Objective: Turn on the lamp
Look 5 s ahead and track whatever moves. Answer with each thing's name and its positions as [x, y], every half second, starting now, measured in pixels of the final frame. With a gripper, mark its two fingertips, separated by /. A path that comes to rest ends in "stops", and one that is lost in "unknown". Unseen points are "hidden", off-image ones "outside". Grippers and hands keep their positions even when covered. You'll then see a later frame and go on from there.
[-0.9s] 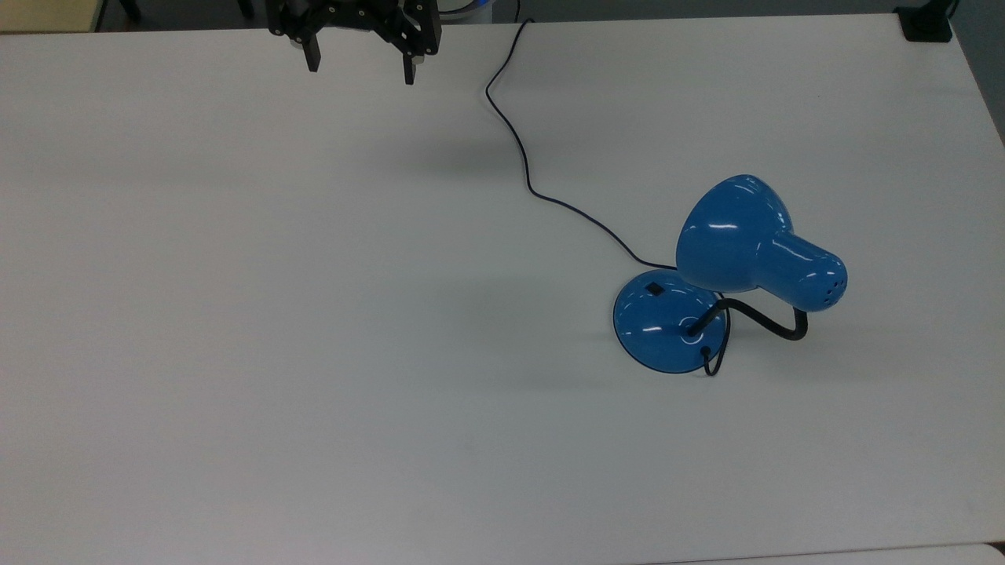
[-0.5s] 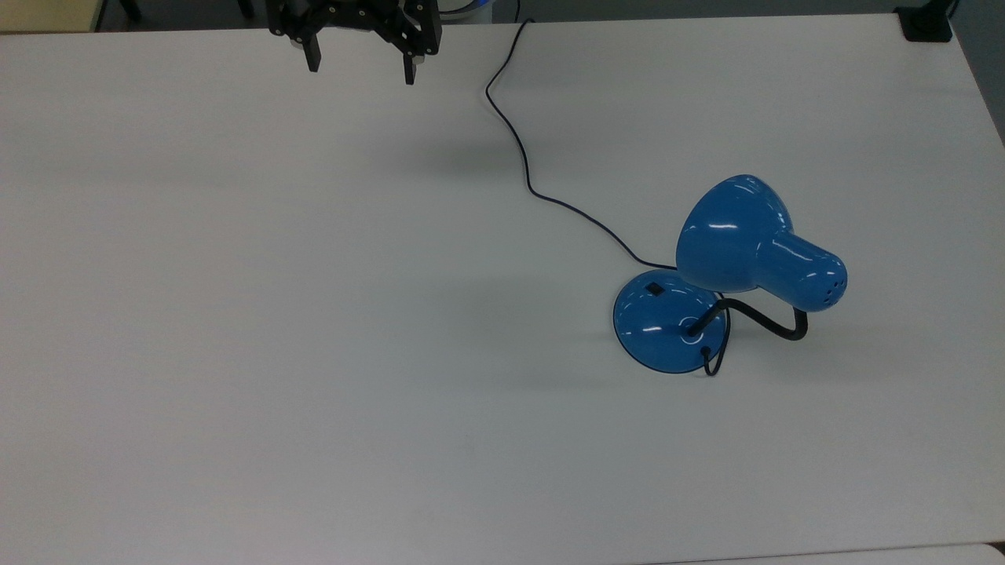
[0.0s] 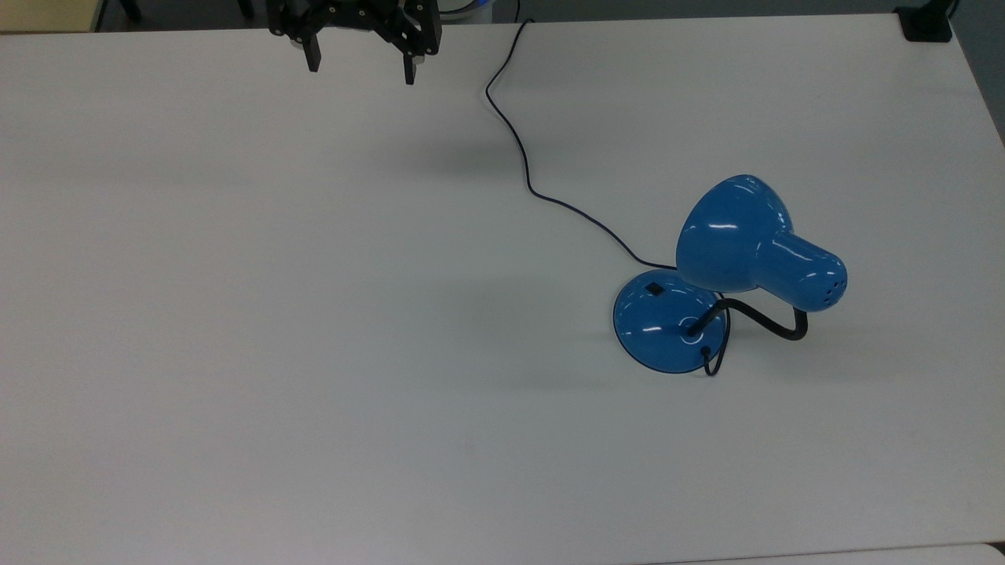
gripper: [321, 65]/[406, 77] [337, 74]/[393, 79] [368, 81]/[370, 82] [431, 115]/[432, 115] [573, 226]/[574, 226] [631, 256]/[631, 255] [654, 274]/[654, 274] [661, 285]/[661, 285] stops

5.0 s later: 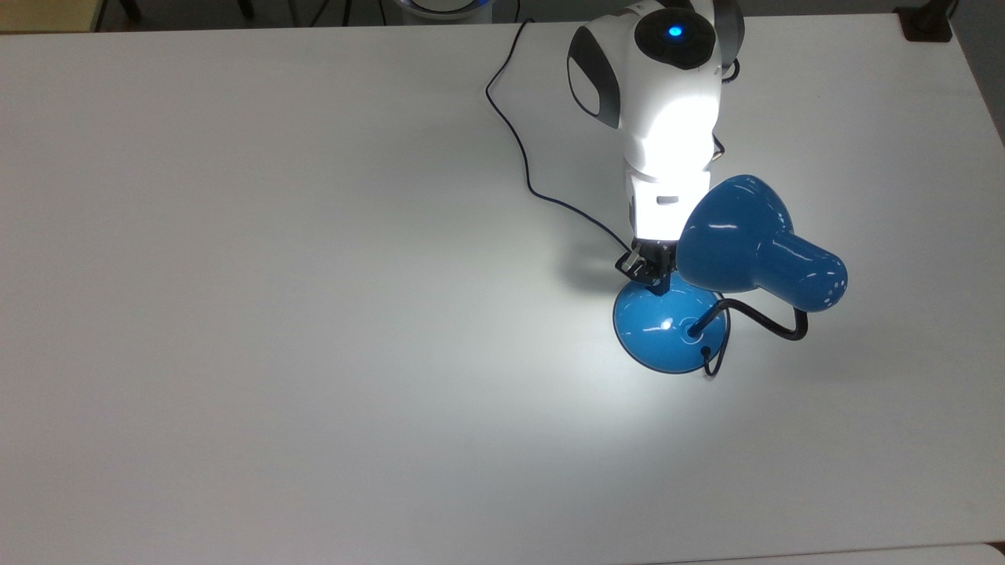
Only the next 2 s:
gripper: [660, 290]/[660, 290] [646, 278]/[646, 278] [497, 190]/[498, 190] [385, 86]/[390, 87] [354, 74]/[416, 87]

